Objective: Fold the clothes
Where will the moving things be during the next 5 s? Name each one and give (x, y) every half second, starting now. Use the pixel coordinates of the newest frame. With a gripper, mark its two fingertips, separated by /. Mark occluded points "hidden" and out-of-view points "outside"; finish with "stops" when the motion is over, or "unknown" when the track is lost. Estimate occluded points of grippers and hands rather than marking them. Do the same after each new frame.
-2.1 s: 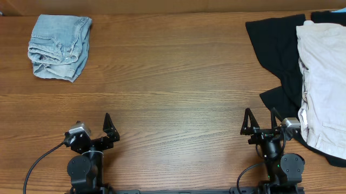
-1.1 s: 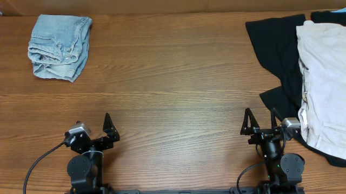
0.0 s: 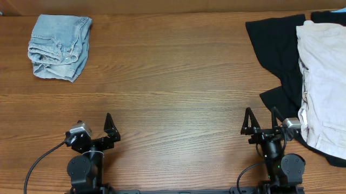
beige shorts: (328, 87) (328, 87) (328, 87) (328, 87) (328, 87) (328, 87) (327, 87) (314, 85) (271, 88) (207, 97) (199, 98)
black garment: (303, 86) (303, 86) (303, 86) (303, 86) (303, 86) (303, 86) (303, 86) (303, 86) (301, 88) (296, 93) (295, 94)
robot's left gripper: (81, 122)/(108, 114) (80, 112)/(110, 109) (74, 85)/(106, 83) (87, 79)/(113, 74) (101, 82)/(122, 76) (111, 75)/(134, 71) (115, 73)/(130, 70) (111, 58)/(126, 55) (77, 51)/(94, 46) (54, 58)/(72, 50) (91, 41)/(112, 39)
robot's right gripper: (247, 108)/(272, 108) (251, 106)/(278, 103) (256, 80)/(288, 80) (243, 65)/(271, 68) (296, 77)/(318, 96) (303, 95)/(316, 107) (311, 102)/(312, 102) (293, 71)/(293, 72) (200, 60)/(200, 60) (125, 117)/(135, 110) (183, 67)/(203, 66)

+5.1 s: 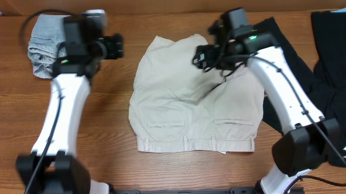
beige shorts: (199, 98) (198, 97) (197, 96) (191, 95) (176, 93) (176, 93) (176, 93) (176, 93) (176, 93) (177, 91) (177, 85)
robot's left gripper: (102, 39)/(123, 39) (139, 43)/(159, 48) (144, 54)/(157, 57) (122, 55)/(122, 55) (84, 56)/(96, 54) (144, 19)/(167, 26) (195, 35)/(212, 48) (204, 31)/(219, 47) (211, 38)/(224, 54) (214, 44)/(217, 47) (176, 20)/(177, 20)
robot's right gripper: (193, 63)/(213, 64) (214, 62)/(235, 65) (214, 65)/(234, 68) (214, 65)/(233, 67) (213, 69)/(231, 72) (222, 65)/(243, 71) (255, 64)/(274, 77) stops

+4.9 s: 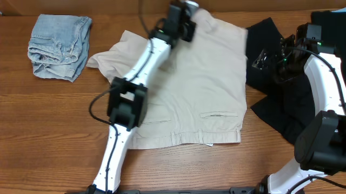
beige shorts: (178, 85) (173, 84) (173, 84) (180, 83) (215, 83) (231, 82) (227, 82) (223, 81) (220, 80) (170, 86) (161, 88)
black garment: (295, 94) (295, 94) (295, 94) (296, 94) (297, 94) (298, 94) (295, 94) (292, 94) (289, 94) (255, 93) (248, 93)
robot's left gripper: (188, 24)/(188, 24) (139, 25)/(158, 23) outside outside (107, 1)/(137, 2) (145, 31)/(166, 38) (153, 47)/(171, 54) (156, 54)/(168, 59) (142, 63)/(142, 63) (87, 75)/(87, 75) (96, 58)/(113, 57)
robot's right gripper: (253, 65)/(272, 77) (243, 67)/(263, 78) (229, 106)/(245, 112) (230, 116)/(231, 116) (285, 82)/(285, 82) (276, 69)/(300, 82) (249, 64)/(273, 73) (247, 64)/(271, 72) (246, 61)/(269, 69) (230, 63)/(253, 69) (243, 79)/(266, 88)

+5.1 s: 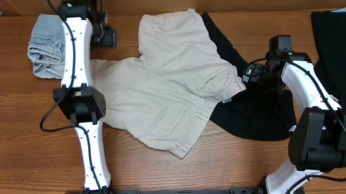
beige shorts: (161, 88) (161, 88) (176, 85) (211, 86) (234, 90) (237, 91) (237, 91) (237, 91) (235, 89) (227, 88) (193, 87)
black garment: (248, 93) (248, 93) (262, 75) (296, 80) (318, 91) (320, 94) (320, 95) (320, 95) (320, 95) (319, 95) (313, 95)
robot's left gripper: (96, 45)/(115, 43) outside outside outside outside (129, 10)/(157, 19) (147, 53)/(167, 60) (148, 67)/(167, 73) (139, 68)/(156, 67) (130, 71)/(138, 70) (81, 86)/(90, 83)
robot's right gripper: (246, 79)/(269, 88) (254, 87)/(257, 88) (287, 59)/(287, 59) outside outside outside (299, 45)/(322, 64) (275, 41)/(300, 55) (268, 48)/(292, 62) (260, 50)/(284, 63) (238, 54)/(261, 65)

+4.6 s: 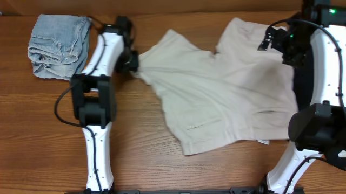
beige shorts: (225, 88) (188, 87) (176, 86) (176, 86) (184, 85) (196, 85) (205, 87) stops
black garment: (319, 95) (312, 95) stops
robot's left gripper: (123, 73)/(131, 72) (81, 86)/(90, 84) (108, 41)/(133, 46) (145, 24)/(168, 35) (148, 9)/(174, 22) (159, 9)/(183, 21) (179, 21)/(199, 31) (180, 38)/(199, 42) (176, 37)/(193, 40) (179, 40)/(191, 40) (184, 43)/(194, 44)
robot's right gripper: (257, 49)/(281, 62) (236, 58)/(259, 69) (232, 71)/(254, 82) (220, 94)/(242, 104) (223, 101)/(245, 112) (259, 86)/(280, 98) (248, 53)/(269, 65) (252, 49)/(274, 63) stops

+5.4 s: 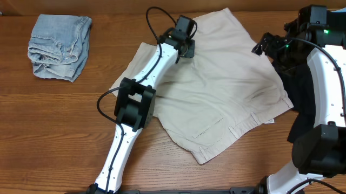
beige shorts: (207, 88) (171, 88) (146, 88) (146, 88) (146, 88) (146, 88) (146, 88) (146, 88) (152, 86) (166, 80) (180, 74)
robot's left gripper: (183, 48)/(183, 48) (114, 62)/(114, 62) (111, 66)/(127, 64) (103, 18)/(128, 14) outside (69, 13)/(104, 9) (73, 16)/(107, 13) (73, 17)/(108, 13) (73, 17)/(108, 13) (83, 22)/(113, 19) (86, 23)/(115, 20)
robot's right gripper: (252, 52)/(274, 66) (246, 55)/(268, 68) (221, 53)/(241, 61) (214, 60)/(232, 65) (208, 59)/(220, 61) (227, 66)/(227, 66) (225, 46)/(236, 51) (212, 61)/(223, 64) (214, 63)/(216, 64) (234, 51)/(234, 51) (241, 41)/(253, 45)

